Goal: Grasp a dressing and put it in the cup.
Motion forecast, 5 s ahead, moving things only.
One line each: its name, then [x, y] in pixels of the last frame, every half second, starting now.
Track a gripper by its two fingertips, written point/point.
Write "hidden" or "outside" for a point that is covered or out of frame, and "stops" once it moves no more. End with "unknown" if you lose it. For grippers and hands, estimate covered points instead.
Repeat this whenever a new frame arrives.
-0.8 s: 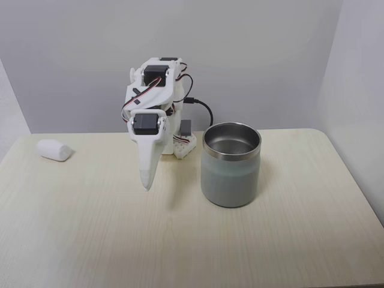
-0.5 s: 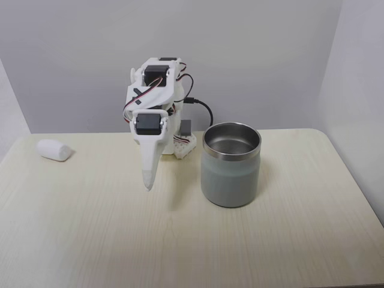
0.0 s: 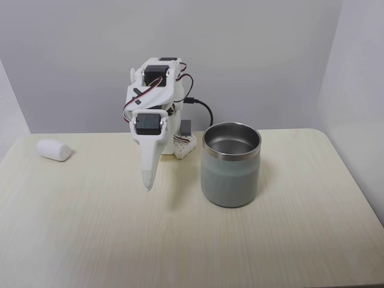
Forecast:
white gauze roll: [54, 150] [54, 150] [54, 150] [54, 150] [54, 150] [54, 150] [56, 148] [58, 146] [43, 130] [36, 107] [75, 101]
white robot gripper: [148, 190]/[149, 184] [143, 167]/[145, 162] [104, 136]/[109, 133] [65, 104]/[73, 104] [57, 125]/[69, 117] [49, 145]/[65, 130] [52, 150]/[65, 136] [56, 155]/[64, 142] [41, 140]/[50, 128] [29, 118]/[42, 107] [71, 111]/[79, 102]

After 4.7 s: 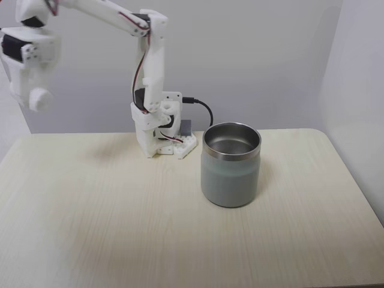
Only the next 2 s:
white gauze roll: [35, 97] [102, 104] [169, 110] [224, 120] [233, 142]
white robot gripper: [26, 108]/[42, 98] [101, 113]/[104, 104] [176, 117]/[166, 111] [239, 123]/[218, 118] [249, 131]/[225, 127]

